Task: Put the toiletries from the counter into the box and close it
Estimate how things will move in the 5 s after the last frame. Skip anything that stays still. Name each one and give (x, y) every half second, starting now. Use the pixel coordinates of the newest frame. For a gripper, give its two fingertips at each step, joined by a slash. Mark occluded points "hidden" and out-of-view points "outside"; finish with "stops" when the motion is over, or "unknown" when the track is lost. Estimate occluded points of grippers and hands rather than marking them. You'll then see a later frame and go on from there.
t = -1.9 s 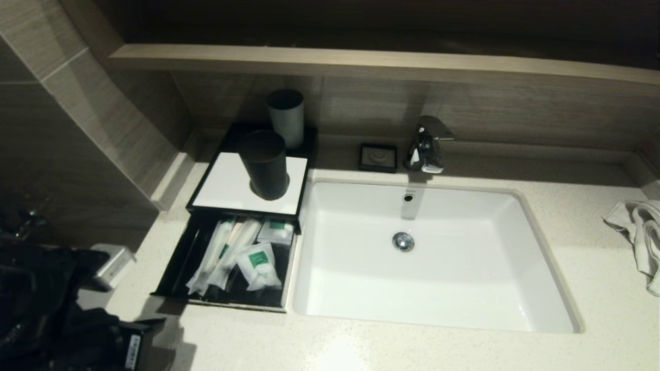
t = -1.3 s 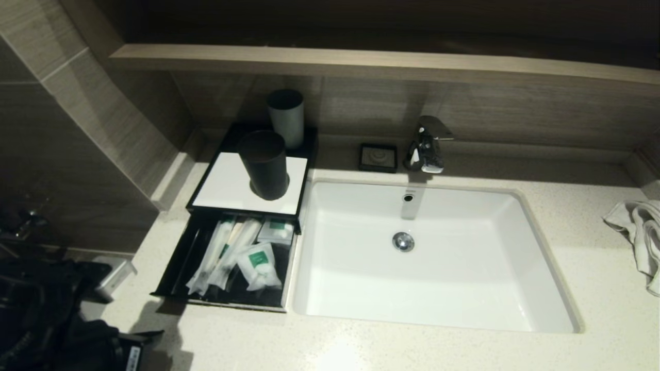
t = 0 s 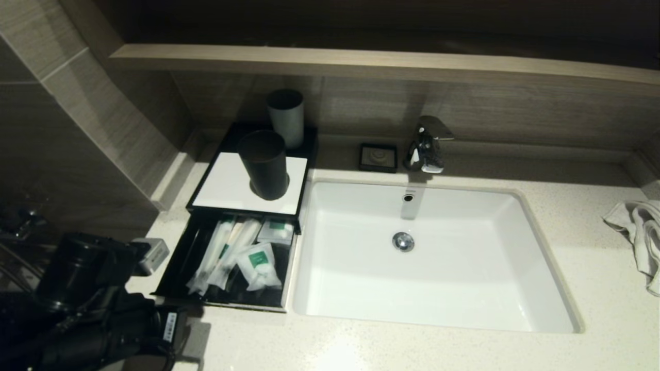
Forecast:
black toiletry box drawer: (229, 258) (231, 253) (232, 248) (237, 235) (240, 224) (243, 215) (245, 208) (247, 203) (247, 201) stops
robot's left gripper: (179, 313)/(181, 313) (187, 302)/(189, 302) (194, 291)/(196, 291) (202, 272)/(204, 272) (214, 257)/(215, 258) (219, 244)/(221, 244) (223, 239)/(224, 239) (227, 228)/(228, 228) (228, 227)/(230, 227) (230, 222)/(232, 222) (231, 219)/(232, 219)

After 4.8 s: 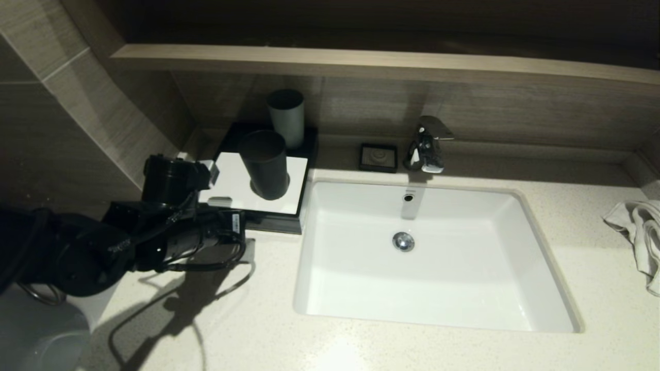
robot's left gripper: (231, 219)/(232, 219) (225, 223)/(226, 223) (215, 223)/(217, 223) (227, 205)/(228, 205) (233, 198)/(245, 199) (233, 190)/(269, 195) (234, 183)/(278, 192) (237, 177)/(284, 189) (241, 175)/(288, 187) (244, 177)/(291, 188) (246, 171)/(293, 185)

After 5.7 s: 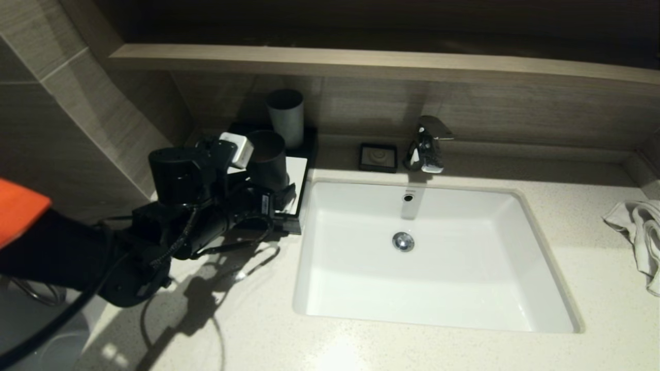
black cup: (264, 164) (265, 162) (262, 158) (246, 146) (239, 134) (234, 123) (233, 118) (234, 118) stops
robot's left gripper: (247, 172)/(293, 186) (256, 174)/(284, 182) (253, 169)/(282, 178) (234, 158)/(265, 165) (228, 148)/(259, 154) (222, 139)/(253, 144) (220, 135)/(252, 139) (221, 136)/(253, 140) (223, 137)/(254, 142) (224, 136)/(255, 141) (221, 141)/(251, 145)

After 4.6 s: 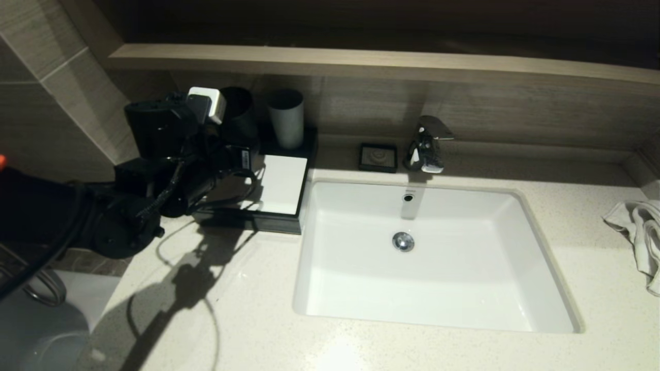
black cup: (236, 121) (237, 123) (237, 126) (237, 125) (236, 120) (232, 112) (231, 107) (234, 109) (235, 110) stops
robot's left gripper: (224, 137)/(255, 142) (221, 141)/(251, 146) (222, 145)/(252, 149) (223, 137)/(252, 140) (224, 136)/(252, 138) (221, 127)/(249, 128) (222, 122)/(250, 123) (225, 125)/(252, 125) (227, 124)/(253, 124) stops

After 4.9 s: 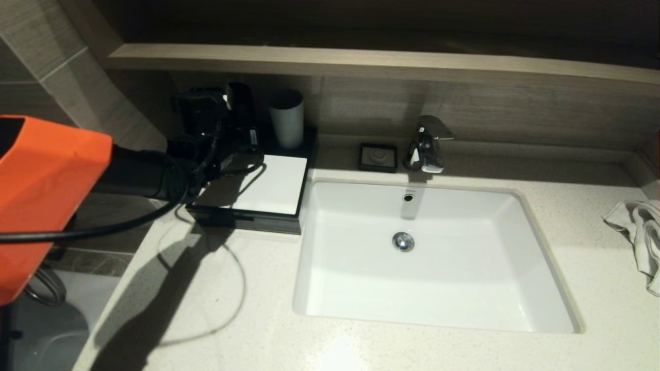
robot's left gripper: (229, 126)/(256, 126) (231, 128)/(256, 128) (226, 128)/(261, 127) (218, 129)/(260, 128) (193, 140)/(243, 139) (155, 164)/(196, 165) (116, 208)/(118, 208) (41, 280)/(43, 280) (17, 345)/(20, 345) outside outside

